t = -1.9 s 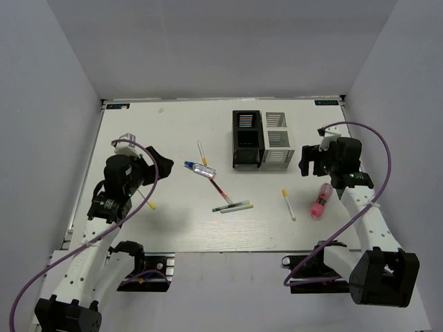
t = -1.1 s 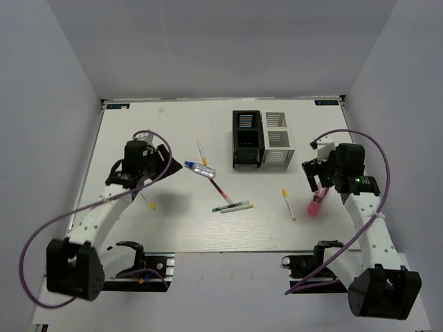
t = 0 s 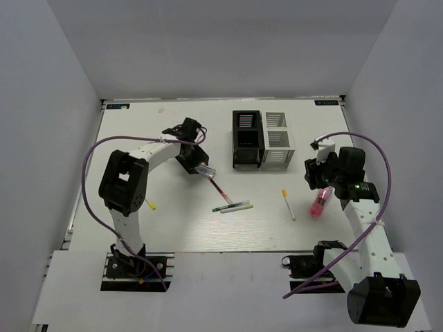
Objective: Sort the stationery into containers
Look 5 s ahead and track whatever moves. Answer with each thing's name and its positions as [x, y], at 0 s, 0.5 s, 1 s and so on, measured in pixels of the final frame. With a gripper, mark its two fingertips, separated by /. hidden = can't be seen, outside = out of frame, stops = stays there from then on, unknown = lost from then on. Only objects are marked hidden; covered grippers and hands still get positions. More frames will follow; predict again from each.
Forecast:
clear bottle with blue cap: [200, 169] [196, 171] [193, 174] [219, 111] [248, 102] [253, 108] [249, 118] [247, 123] stops
tube with pink cap: [321, 200] [320, 199] [319, 199] [320, 200] [320, 199] [319, 199] [321, 200] [321, 201] [319, 199] [317, 192] [320, 146]
robot's left gripper: [197, 172]/[206, 165] [198, 173]/[204, 168] [188, 178]/[195, 174] [220, 109]/[227, 108] [247, 101]/[254, 102] [248, 104]/[255, 106] [240, 105]/[257, 109] [228, 107]/[249, 112] [187, 158]/[209, 157] [170, 176]/[191, 169] [165, 193]/[183, 184]
robot's right gripper: [305, 177]/[317, 171] [306, 178]/[318, 173] [306, 179]/[315, 176] [306, 181]/[311, 181] [308, 181]/[313, 180] [308, 181]/[317, 180] [309, 183]/[320, 183] [318, 187]/[332, 190] [314, 194]/[328, 198] [311, 189]/[322, 193] [314, 142]/[325, 144]

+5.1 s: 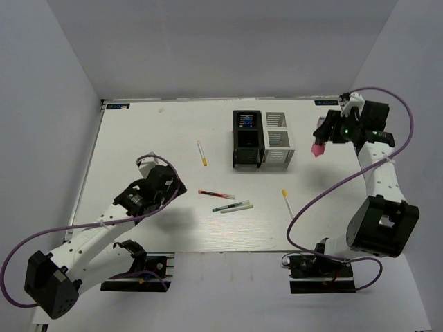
tube with pink cap: [320, 137] [284, 109] [276, 110] [275, 117] stops
white marker with yellow cap: hidden hidden hidden hidden [146, 199] [146, 199] [146, 199] [148, 194] [164, 163] [207, 139] [248, 123]
robot's left gripper: [165, 194]/[183, 185] [162, 201]/[180, 191] [161, 202]/[180, 189] [157, 202]/[176, 189] [151, 199]/[168, 187] [140, 196]/[152, 186] [139, 199]/[149, 190] [144, 195]/[146, 193] [158, 169]/[159, 168] [213, 118]/[214, 118] [247, 120]/[249, 120]
robot's right gripper: [314, 133]/[325, 133] [279, 106]/[287, 103] [269, 103]/[277, 98] [268, 110]/[279, 103] [279, 108]/[282, 106] [285, 144]/[289, 141] [287, 161]/[290, 158] [287, 163]/[292, 158] [287, 169]/[292, 164] [288, 173]/[294, 169] [290, 179]/[296, 175]

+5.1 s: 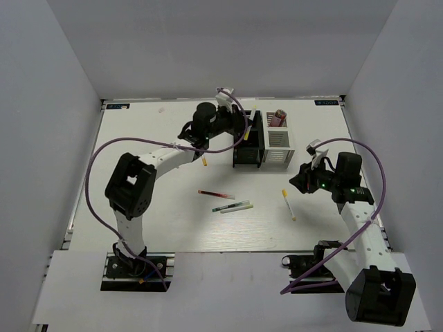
white marker with yellow cap: [251, 123] [251, 142] [251, 145] [251, 141] stops
white marker with amber cap: [289, 205] [289, 205] [289, 205] [290, 203] [293, 200] [283, 193] [253, 149] [241, 132] [241, 134] [243, 141] [243, 141]
robot's left gripper: [250, 120]/[251, 121] [248, 123]/[258, 128] [237, 116]/[251, 122] [189, 148]/[211, 147] [184, 154]/[205, 150] [188, 155]/[208, 149] [186, 159]/[207, 153] [188, 163]/[208, 157] [192, 159]/[212, 153] [191, 156]/[203, 152] [193, 145]/[201, 143]
robot's right gripper: [290, 180]/[296, 176] [286, 187]/[301, 178] [285, 199]/[295, 192] [285, 197]/[292, 193] [287, 193]/[289, 192] [275, 189]/[276, 188] [248, 144]/[248, 143] [235, 118]/[235, 117] [238, 127]/[241, 120] [253, 124]/[255, 121] [265, 175]/[267, 171]

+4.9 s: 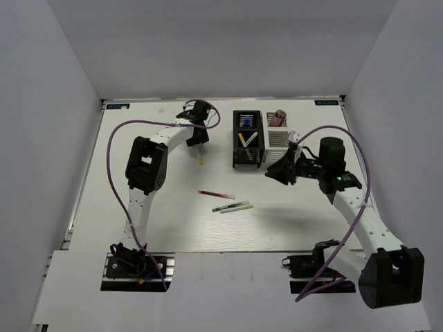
white marker with orange cap: [199, 152] [197, 154] [218, 141] [240, 128] [246, 135] [251, 142] stops
robot's left gripper: [193, 145]/[202, 142] [195, 147]/[196, 147] [203, 133]/[204, 133] [242, 114]/[242, 114] [251, 114]/[252, 114] [244, 117]/[257, 121] [224, 121]/[240, 125] [183, 184]/[202, 182] [180, 189]/[198, 185] [177, 190]/[196, 185] [176, 190]/[195, 185]
robot's right gripper: [265, 172]/[267, 168] [264, 182]/[273, 165] [272, 187]/[272, 187] [272, 193]/[272, 193] [272, 195]/[273, 193] [270, 198]/[274, 191] [260, 198]/[260, 188] [252, 209]/[250, 205] [249, 212]/[247, 206] [245, 210]/[243, 204] [239, 211]/[236, 205]

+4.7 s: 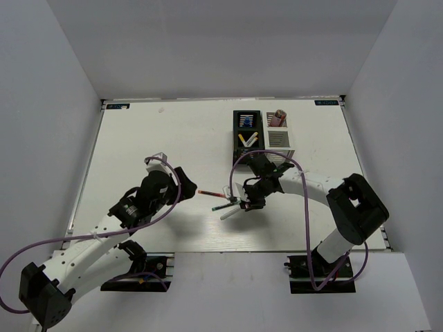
white marker with pale lime cap: [235, 210] [235, 210] [234, 210] [233, 210] [233, 210] [234, 208] [236, 183] [238, 142] [241, 125] [245, 135] [248, 142]
robot's left gripper: [177, 191]/[195, 185] [175, 191]/[194, 185] [173, 192]/[191, 186] [172, 193]/[190, 186] [170, 194]/[189, 187] [168, 195]/[186, 188] [183, 200]/[199, 189] [196, 197]/[211, 183] [197, 197]/[212, 183] [201, 197]/[215, 182] [205, 197]/[218, 183]
robot's right gripper: [244, 211]/[242, 205] [237, 213]/[234, 206] [235, 216]/[232, 209] [233, 215]/[231, 208] [226, 216]/[223, 210] [226, 217]/[226, 215] [223, 186]/[223, 184] [228, 133]/[229, 131] [234, 114]/[235, 113] [235, 126]/[239, 120] [252, 123]/[253, 122]

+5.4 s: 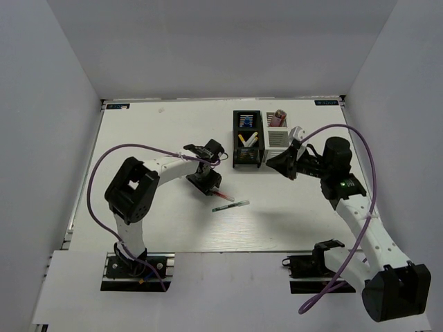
red pen: [217, 194] [219, 181] [235, 155] [274, 113] [277, 121] [274, 138] stops
green pen: [230, 206] [232, 212] [233, 216] [233, 216] [233, 216] [233, 216] [233, 216] [233, 216] [233, 216] [236, 210] [241, 204]
robot's left gripper: [211, 194]/[217, 187] [214, 192]/[214, 192] [232, 138]/[232, 138] [276, 105]/[276, 105] [278, 120]/[280, 120] [271, 124]/[284, 128] [211, 129]/[234, 132] [177, 186]/[198, 181] [168, 200]/[188, 191] [166, 205]/[185, 196] [166, 204]/[185, 195]
robot's right gripper: [266, 162]/[266, 160] [271, 165]/[274, 160] [286, 168]/[286, 168] [291, 177]/[291, 177] [291, 180]/[291, 180] [284, 183]/[288, 179] [266, 206]/[263, 194] [241, 219]/[236, 209] [233, 223]/[228, 213] [227, 218]/[226, 215] [236, 214]/[236, 213]

